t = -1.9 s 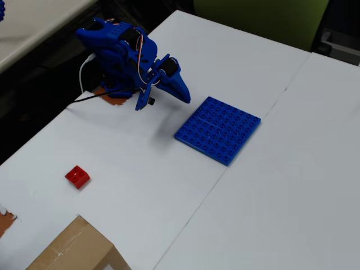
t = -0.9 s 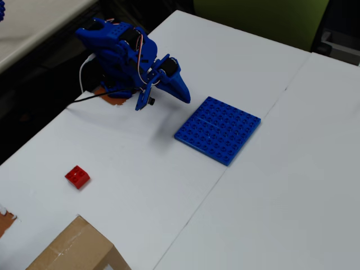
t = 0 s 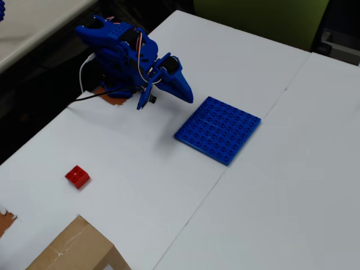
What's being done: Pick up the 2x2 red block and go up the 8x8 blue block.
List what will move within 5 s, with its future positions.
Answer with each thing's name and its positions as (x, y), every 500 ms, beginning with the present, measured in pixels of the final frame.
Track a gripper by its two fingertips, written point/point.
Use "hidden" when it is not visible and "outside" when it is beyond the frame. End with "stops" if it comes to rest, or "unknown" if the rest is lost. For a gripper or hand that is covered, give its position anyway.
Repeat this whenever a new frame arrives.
gripper: (191, 104)/(191, 104) (195, 96)/(195, 96) (161, 106)/(164, 105) (119, 128)/(125, 123) (91, 156)/(99, 149) (75, 173)/(86, 163) (74, 178)/(88, 164) (70, 180)/(85, 165) (70, 182)/(86, 168) (71, 185)/(86, 172) (72, 185)/(83, 175)

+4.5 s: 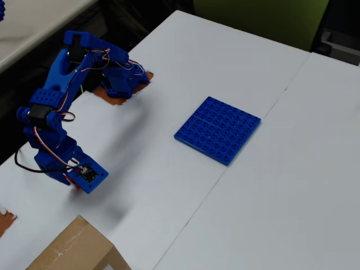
red 2x2 block: (78, 177) (78, 178) (79, 175) (85, 157) (99, 137) (137, 121) (170, 111) (197, 102) (206, 94) (209, 94) (212, 94)
gripper: (71, 185)/(86, 172) (72, 185)/(83, 175) (75, 182)/(85, 172) (80, 165)/(89, 155) (93, 143)/(102, 134) (136, 127)/(142, 118) (175, 114)/(173, 108) (207, 105)/(199, 99) (217, 96)/(206, 91) (223, 96)/(212, 92) (222, 96)/(211, 92)

